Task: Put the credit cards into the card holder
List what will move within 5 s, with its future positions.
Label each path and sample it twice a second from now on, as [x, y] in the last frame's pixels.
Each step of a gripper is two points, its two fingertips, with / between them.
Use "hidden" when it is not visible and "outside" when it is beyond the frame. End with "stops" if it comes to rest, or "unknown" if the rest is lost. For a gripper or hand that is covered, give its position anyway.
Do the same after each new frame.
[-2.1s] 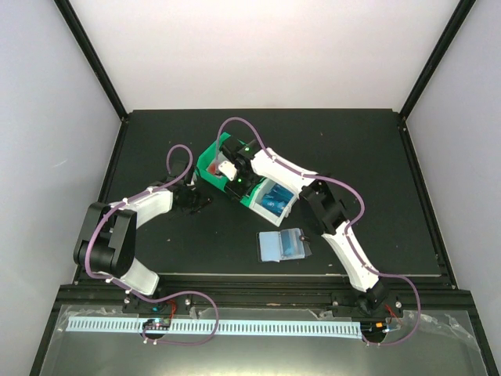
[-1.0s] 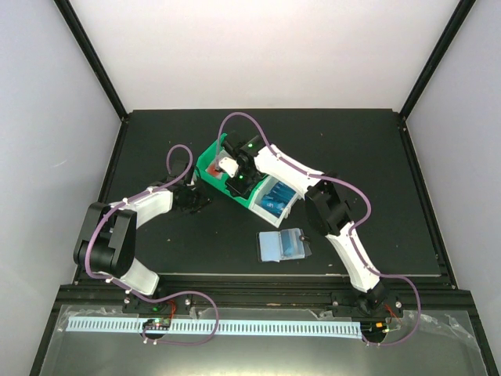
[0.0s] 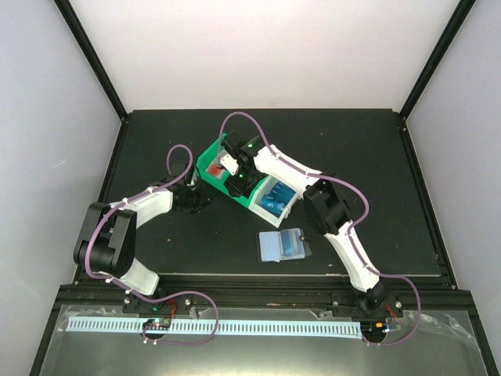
robot's left gripper: [203, 205]/[212, 199] [203, 205]/[213, 199] [210, 205]/[220, 198] [216, 203]/[224, 197] [218, 203]/[226, 197] stops
robot's right gripper: [233, 195]/[244, 184] [230, 195]/[243, 183] [240, 179]/[251, 171] [241, 188]/[250, 179] [243, 188]/[247, 184] [237, 190]/[240, 187] [239, 196]/[244, 192] [239, 196]/[243, 192] [238, 191]/[241, 188] [238, 191]/[247, 183] [236, 197]/[242, 192]

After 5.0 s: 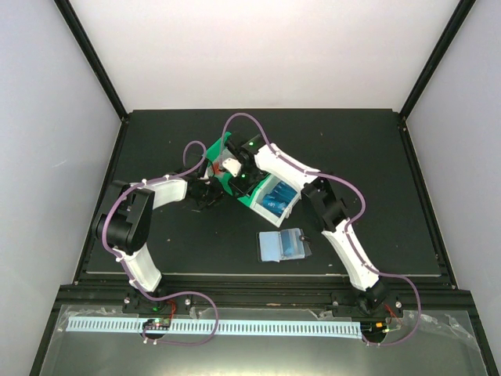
black credit card: [250, 179] [250, 179] [250, 179] [250, 179] [250, 179] [252, 178] [257, 170] [261, 164] [255, 161] [252, 157] [253, 155]
robot's left gripper: [221, 202]/[228, 196] [221, 202]/[229, 196] [221, 202]/[229, 196] [221, 202]/[228, 196] [221, 202]/[228, 197] [220, 201]/[229, 194] [221, 190]/[235, 181] [233, 188]/[245, 177] [244, 185]/[252, 172] [250, 165]/[250, 164] [250, 162]/[250, 162]
robot's right gripper: [236, 197]/[242, 192] [236, 195]/[241, 191] [238, 193]/[241, 190] [237, 193]/[240, 190] [239, 189]/[241, 188] [244, 178]/[245, 178] [253, 166]/[253, 166] [261, 166]/[261, 166] [255, 164]/[255, 164] [258, 155]/[259, 157] [259, 152]/[261, 155]

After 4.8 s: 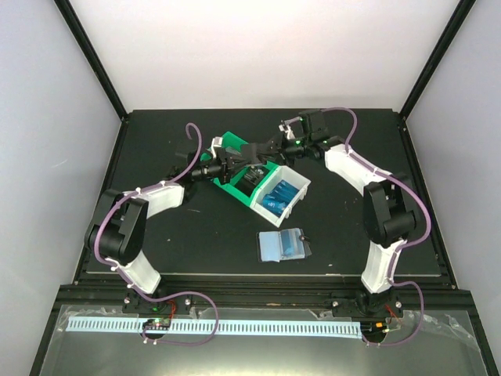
black credit card: [252, 154] [254, 155] [256, 156] [255, 156] [253, 156] [254, 156] [254, 156] [254, 157] [260, 159] [278, 166] [293, 179]
robot's left gripper: [250, 162]/[250, 161] [250, 163]/[250, 163] [252, 165]/[252, 164] [253, 163]/[253, 163] [249, 163]/[249, 162] [250, 164]/[250, 163] [250, 164]/[250, 163] [250, 164]/[250, 163] [249, 175]/[250, 171] [245, 185]/[248, 180] [237, 185]/[252, 178]
robot's right gripper: [257, 152]/[260, 156] [261, 153]/[261, 154] [264, 155]/[265, 156] [266, 154]/[266, 155] [273, 142]/[275, 146] [263, 148]/[268, 154] [265, 153]/[271, 159] [263, 154]/[263, 154] [268, 155]/[269, 156] [277, 158]/[277, 158] [291, 159]/[292, 159]

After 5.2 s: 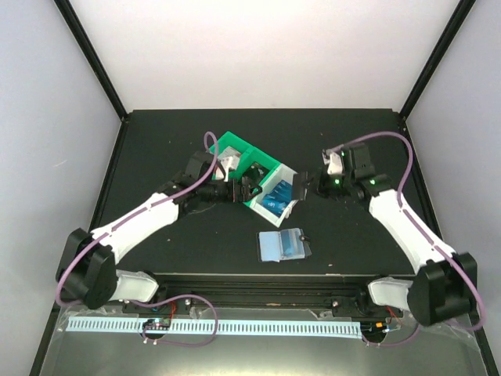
black credit card: [300, 186] [298, 209] [296, 232] [292, 240] [288, 240] [285, 242] [280, 244] [276, 245] [279, 239] [298, 238] [304, 237]
robot's left gripper: [241, 192]/[261, 190] [234, 230]/[255, 230] [254, 248]/[267, 246] [254, 251]/[262, 250] [252, 252]/[258, 251] [253, 252]/[259, 251] [253, 252]/[259, 252] [253, 252]/[258, 252] [246, 253]/[253, 253] [244, 248]/[260, 248] [245, 248]/[258, 249]
robot's right gripper: [303, 184]/[303, 184] [306, 224]/[306, 225] [299, 233]/[300, 233] [294, 235]/[295, 235] [291, 237]/[291, 237] [288, 240]/[288, 241] [284, 241]/[284, 241] [279, 243]/[279, 243] [281, 238]/[281, 238] [303, 237]/[303, 237] [307, 236]/[307, 236]

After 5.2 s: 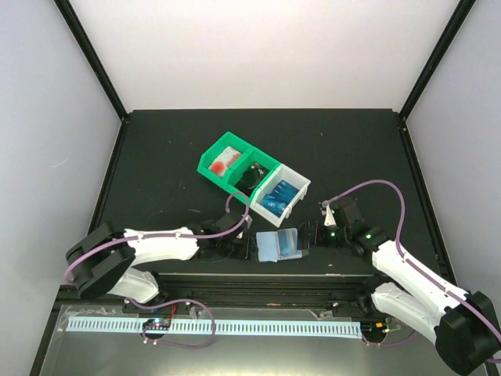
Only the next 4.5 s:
black credit card: [304, 237] [304, 237] [304, 237] [305, 236] [308, 233] [315, 230] [322, 227] [321, 222] [305, 231] [291, 242]
robot's left gripper: [247, 250]/[257, 251] [257, 245]/[264, 245] [259, 246]/[262, 246] [262, 245]/[263, 245] [271, 243]/[272, 243] [283, 242]/[283, 242] [297, 238]/[298, 238] [297, 233]/[306, 234] [260, 244]/[270, 245] [258, 245]/[264, 246]
robot's right gripper: [305, 234]/[306, 234] [306, 235]/[306, 235] [305, 236]/[306, 236] [306, 235]/[306, 235] [311, 231]/[311, 231] [320, 231]/[320, 231] [330, 229]/[330, 229] [323, 221]/[324, 221] [299, 244]/[299, 244] [292, 243]/[293, 243]

